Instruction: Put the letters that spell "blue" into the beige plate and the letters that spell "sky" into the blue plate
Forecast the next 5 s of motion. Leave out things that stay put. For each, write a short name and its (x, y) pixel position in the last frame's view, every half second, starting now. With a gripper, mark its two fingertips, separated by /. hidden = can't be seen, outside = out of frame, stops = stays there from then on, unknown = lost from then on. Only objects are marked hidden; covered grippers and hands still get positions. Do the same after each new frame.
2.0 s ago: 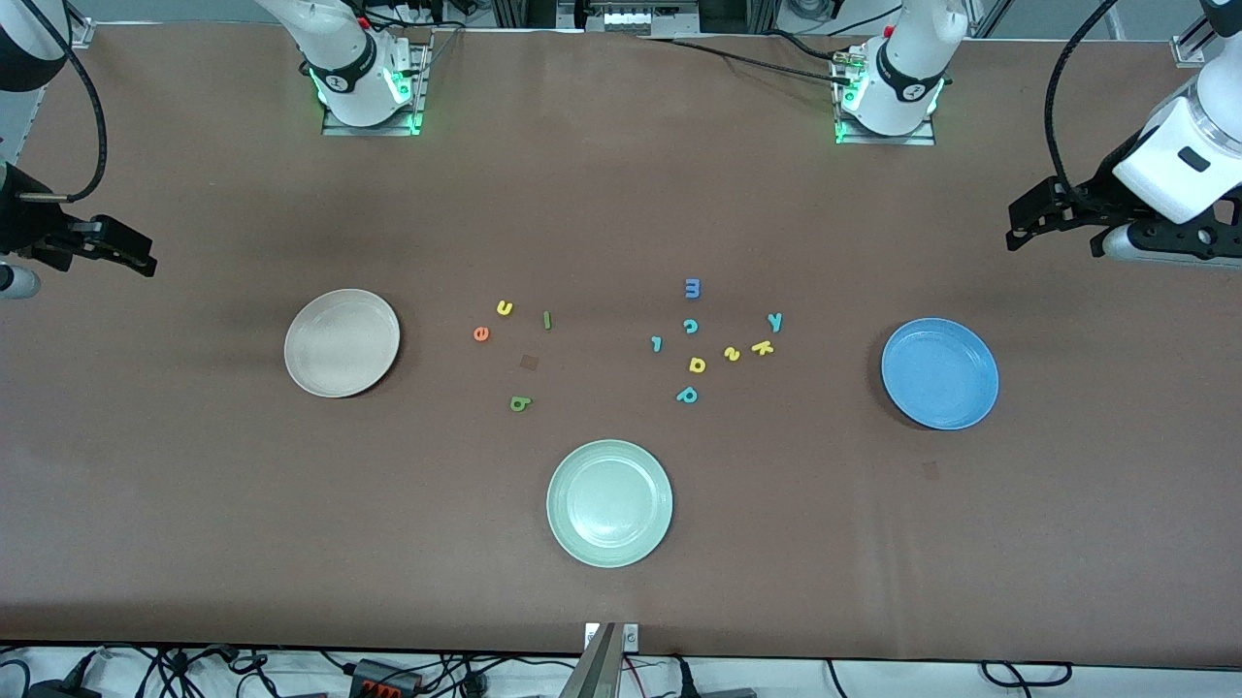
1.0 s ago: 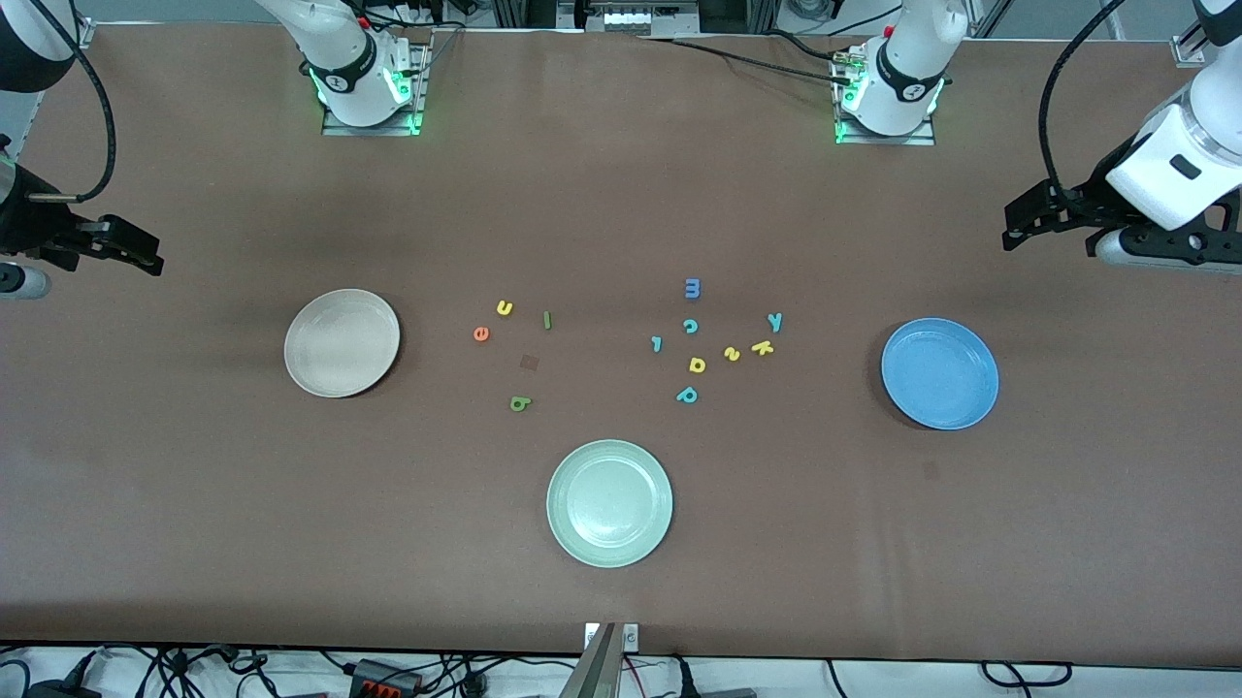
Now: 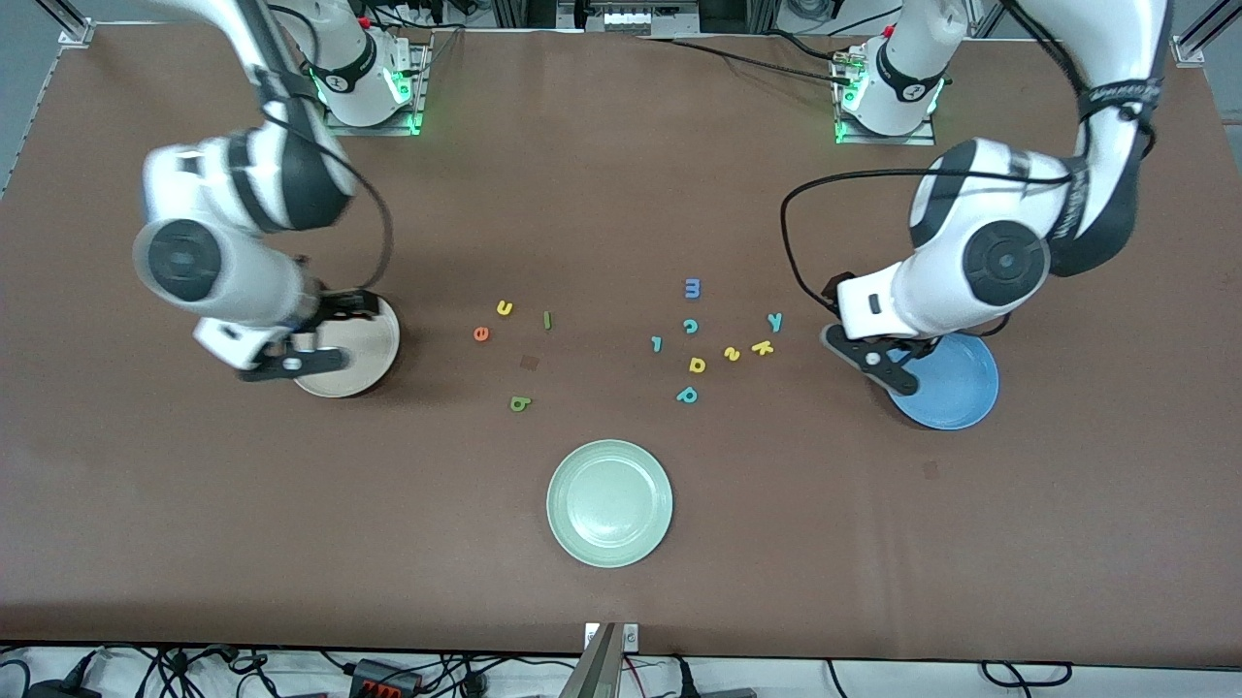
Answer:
orange letter e: (481, 334) hidden hidden hidden hidden (481, 341) hidden hidden hidden (359, 337) (359, 337)
yellow letter k: (763, 347) (763, 347) (763, 347) (763, 347) hidden hidden hidden (908, 372) stops
robot's left gripper: (833, 307)/(883, 343) (785, 322)/(815, 368) (754, 310)/(777, 354) (749, 321)/(770, 360) (753, 338)/(759, 349) (826, 353)/(835, 364) (934, 368)/(946, 376) (902, 360)/(935, 377) (794, 324)/(843, 338) (749, 301)/(790, 310) (762, 310)/(790, 317)
robot's right gripper: (310, 323)/(370, 315) (433, 323)/(486, 321) (457, 325)/(504, 329) (465, 328)/(501, 332) (472, 331)/(495, 334) (463, 345)/(478, 347) (342, 340)/(356, 343) (345, 329)/(364, 333) (366, 322)/(415, 329) (458, 299)/(507, 308) (475, 298)/(519, 312)

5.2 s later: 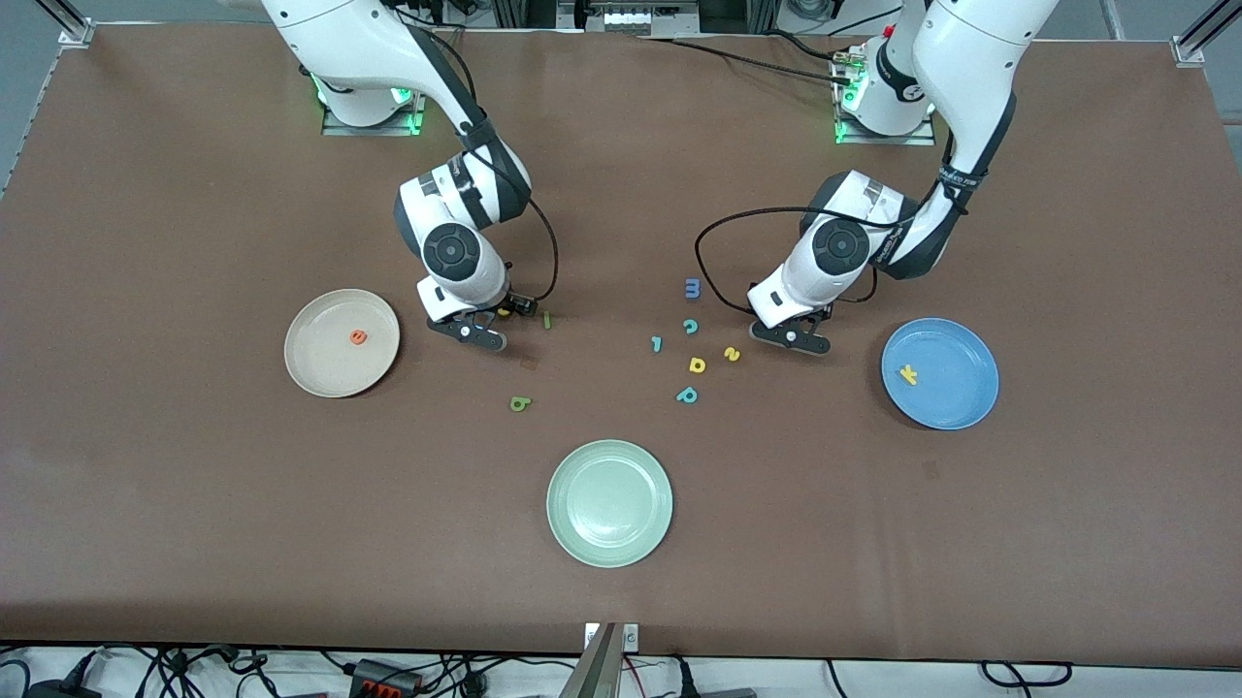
yellow letter u: (505, 306) (505, 306) (502, 311) (497, 324) hidden hidden (378, 326) hidden (378, 326) stops
robot's left gripper: (762, 312)/(790, 319) (768, 318)/(783, 322) (781, 323)/(794, 325) (886, 345)/(901, 347) (914, 346)/(948, 350) (801, 338)/(852, 359) (733, 336)/(775, 362) (723, 345)/(761, 371) (722, 347)/(755, 369) (731, 359)/(744, 367) (814, 382)/(829, 388)
robot's right gripper: (480, 297)/(520, 311) (495, 302)/(515, 309) (500, 305)/(514, 310) (477, 323)/(491, 327) (370, 332)/(385, 335) (365, 324)/(383, 328) (361, 339)/(412, 347) (472, 330)/(522, 329) (530, 315)/(566, 314) (535, 319)/(558, 318) (536, 325)/(542, 325)

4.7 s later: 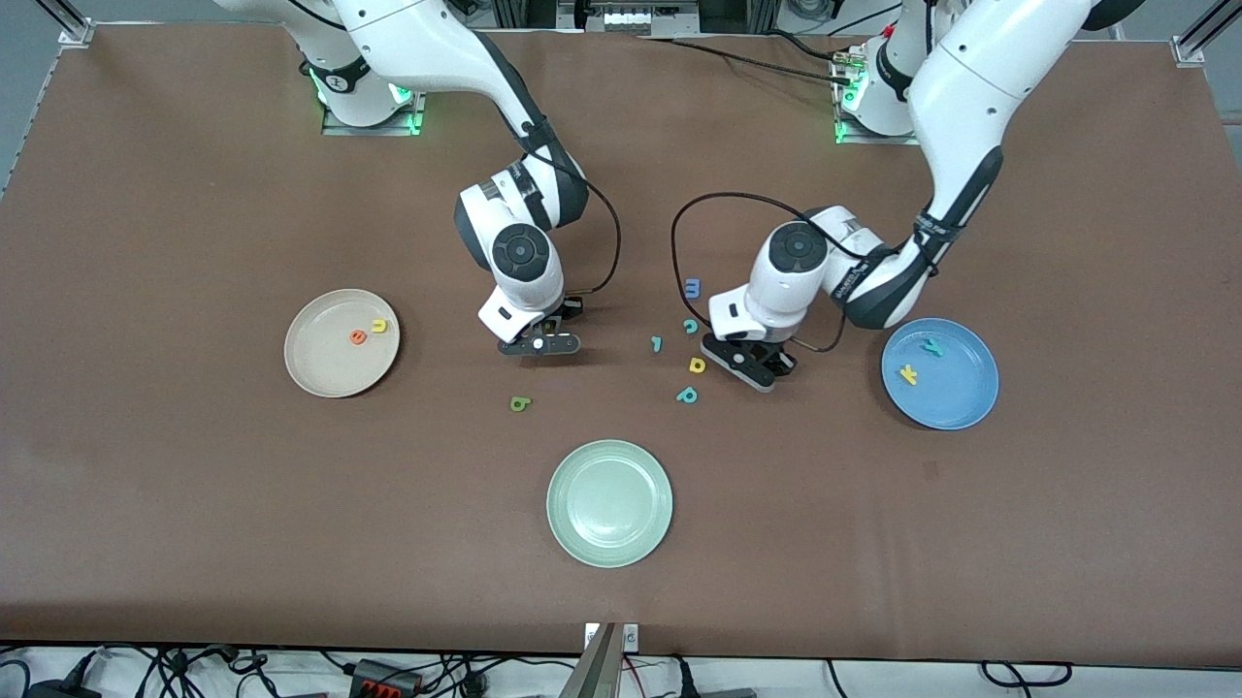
robot's left gripper: (739, 364)/(752, 373) (860, 373)/(876, 379) (935, 357)/(953, 361) (915, 360)/(969, 376) (939, 312)/(1009, 324) (986, 287)/(1057, 298) (1041, 242)/(1121, 248) (1038, 266)/(1117, 271) (1038, 252)/(1116, 255) stops
robot's right gripper: (538, 320)/(553, 319) (528, 335)/(533, 335) (420, 350)/(426, 351) (345, 325)/(350, 326) (329, 327)/(337, 327) (326, 363)/(371, 365) (427, 380)/(478, 393) (482, 386)/(528, 405) (491, 388)/(535, 406) (497, 395)/(537, 409) (505, 401)/(532, 409)

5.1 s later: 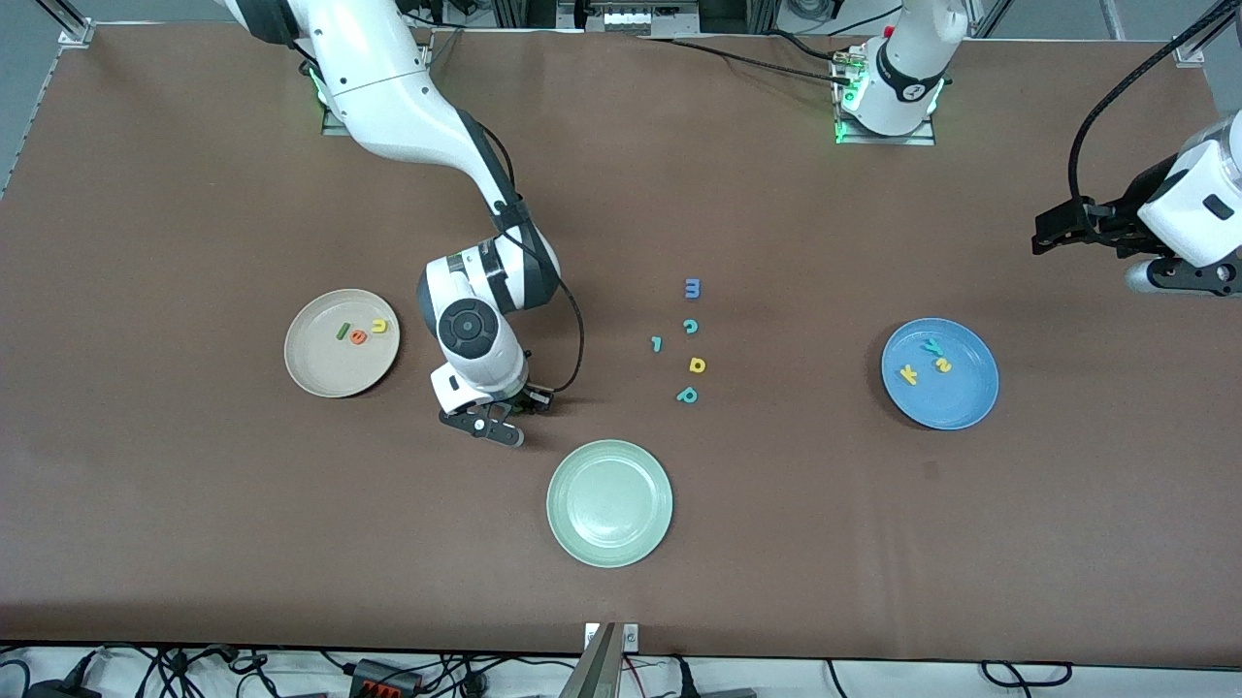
green letter b: (520, 403) hidden hidden hidden hidden hidden (344, 335) stops
robot's left gripper: (1036, 247)/(1114, 251) (1037, 246)/(1114, 250) (1036, 246)/(1114, 250) (1036, 246)/(1114, 250) (1037, 246)/(1115, 250) (1052, 245)/(1133, 248) (1062, 245)/(1143, 247) (1113, 247)/(1193, 244) (1103, 247)/(1183, 245) (1098, 248)/(1178, 246) (1078, 244)/(1159, 245)
robot's right gripper: (506, 401)/(531, 409) (510, 403)/(527, 408) (497, 392)/(514, 396) (412, 368)/(430, 368) (323, 341)/(340, 340) (317, 334)/(343, 332) (265, 345)/(322, 343) (208, 352)/(272, 351) (179, 359)/(248, 358) (96, 340)/(170, 339) (55, 315)/(135, 315)

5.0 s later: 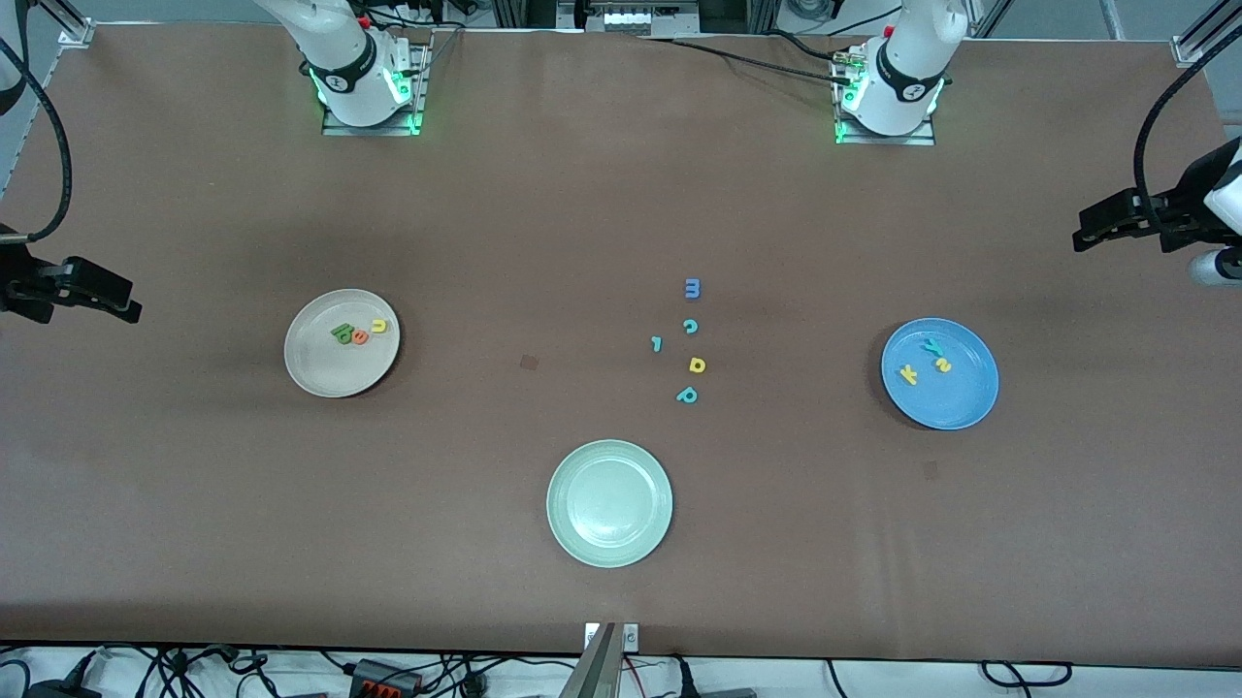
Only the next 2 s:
robot's right gripper: (55, 316)/(135, 315) (63, 296)/(140, 297) (76, 280)/(151, 280) stops

